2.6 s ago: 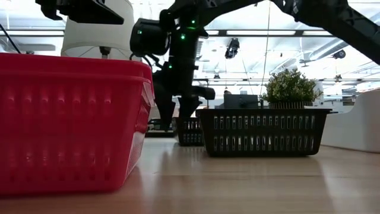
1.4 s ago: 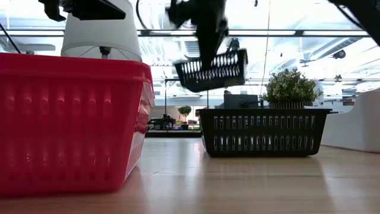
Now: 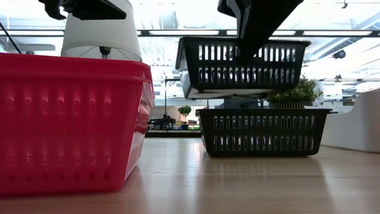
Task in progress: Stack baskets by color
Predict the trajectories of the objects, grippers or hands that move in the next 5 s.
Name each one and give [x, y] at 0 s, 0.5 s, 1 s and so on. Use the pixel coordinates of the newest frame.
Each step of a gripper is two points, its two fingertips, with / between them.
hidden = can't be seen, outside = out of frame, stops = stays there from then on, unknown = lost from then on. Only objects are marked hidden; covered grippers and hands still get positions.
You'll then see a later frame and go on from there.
black slotted basket: [242, 67] [254, 86] [257, 92] [259, 107] [262, 126] stops
robot's left gripper: [124, 17]/[124, 17] [124, 18]/[124, 18] [125, 19]/[125, 19] [125, 19]/[125, 19] [125, 19]/[125, 19] [125, 18]/[125, 18] [125, 17]/[125, 17] [134, 8]/[134, 8] [144, 19]/[144, 19] [150, 10]/[150, 10] [153, 23]/[153, 23]
robot's right gripper: [240, 64]/[240, 64] [247, 82]/[247, 82] [253, 89]/[253, 89] [255, 90]/[252, 90] [239, 70]/[236, 71] [199, 78]/[199, 78] [195, 60]/[195, 60] [196, 68]/[196, 68] [208, 46]/[208, 46] [205, 2]/[205, 2] [235, 55]/[235, 55]

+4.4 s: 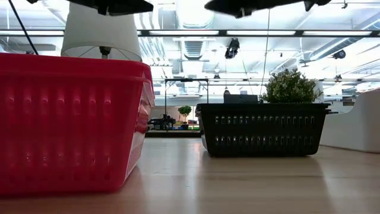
robot's left gripper: [150, 9]/[150, 9] [153, 23]/[153, 23] [152, 25]/[152, 25] [135, 49]/[133, 48] [98, 100]/[85, 95] [94, 113]/[82, 110] [91, 113]/[84, 112] [92, 97]/[92, 97] [100, 51]/[100, 51] stops
robot's right gripper: [204, 7]/[204, 7] [229, 48]/[229, 48] [235, 72]/[234, 73] [231, 67]/[230, 72] [231, 66]/[229, 72] [228, 63]/[227, 69] [228, 63]/[227, 69] [227, 61]/[225, 67] [207, 21]/[201, 30] [165, 53]/[160, 61] [137, 89]/[134, 91]

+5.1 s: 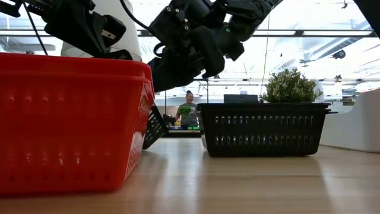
black slotted basket: [124, 101] [141, 93] [187, 68] [240, 56] [270, 52] [265, 53] [262, 57] [260, 77] [259, 96] [259, 107] [260, 115]
robot's left gripper: [100, 54]/[100, 54] [112, 43]/[101, 41] [118, 25]/[110, 25] [123, 27]/[119, 28] [129, 21]/[126, 22] [129, 20]/[127, 22] [129, 23]/[127, 25] [127, 29]/[125, 31] stops
robot's right gripper: [134, 89]/[132, 90] [146, 76]/[146, 76] [183, 55]/[183, 55] [232, 40]/[232, 40] [260, 38]/[260, 38] [256, 28]/[256, 28] [244, 47]/[244, 47] [247, 68]/[247, 68] [237, 84]/[236, 84] [238, 71]/[236, 72] [235, 63]/[235, 63]

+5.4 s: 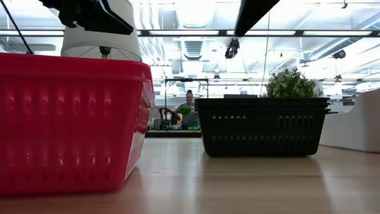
red slotted basket: hidden hidden hidden hidden hidden hidden [378, 27] [335, 2] [301, 7] [243, 21] [180, 37]
robot's left gripper: [131, 30]/[129, 32] [143, 17]/[144, 16] outside outside outside outside outside outside outside outside outside
robot's right gripper: [238, 37]/[238, 37] outside/[319, 2] outside outside outside outside outside outside outside [215, 20]/[215, 20] [172, 43]/[172, 43]

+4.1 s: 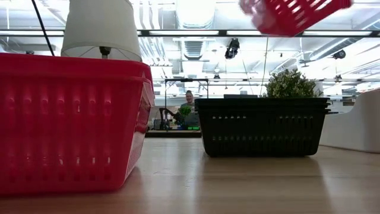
red slotted basket: [294, 8] [231, 24] [175, 42] [157, 71] [162, 115] [164, 124] [164, 131] [164, 131] [164, 131] [164, 131] [164, 124]
robot's left gripper: outside outside outside outside outside outside outside outside [161, 65]/[161, 63] [162, 114]/[162, 115] [159, 118]/[159, 118]
robot's right gripper: outside [204, 28]/[204, 28] [169, 46]/[169, 46] [150, 75]/[150, 75] [151, 120]/[151, 120] [151, 118]/[152, 115] [176, 81]/[175, 81] [214, 51]/[212, 53] [232, 44]/[230, 46] [237, 55]/[234, 56] [238, 57]/[235, 58]

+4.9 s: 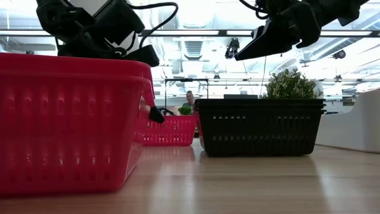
red slotted basket: [164, 131] [164, 99] [163, 67] [157, 41] [134, 37] [111, 33] [90, 32] [80, 45] [71, 59] [68, 83] [65, 102]
robot's left gripper: [159, 118]/[159, 118] [159, 118]/[159, 118] [168, 88]/[168, 88] outside outside outside outside outside outside [173, 16]/[173, 15] [150, 9]/[150, 9]
robot's right gripper: [237, 57]/[235, 58] [239, 61]/[237, 62] [237, 50]/[234, 51] [236, 39]/[233, 39] [236, 33]/[233, 32] [235, 30]/[232, 29] [235, 30]/[232, 30] [235, 31]/[232, 30] [235, 30]/[232, 30] [235, 32]/[232, 31] [237, 37]/[234, 36]

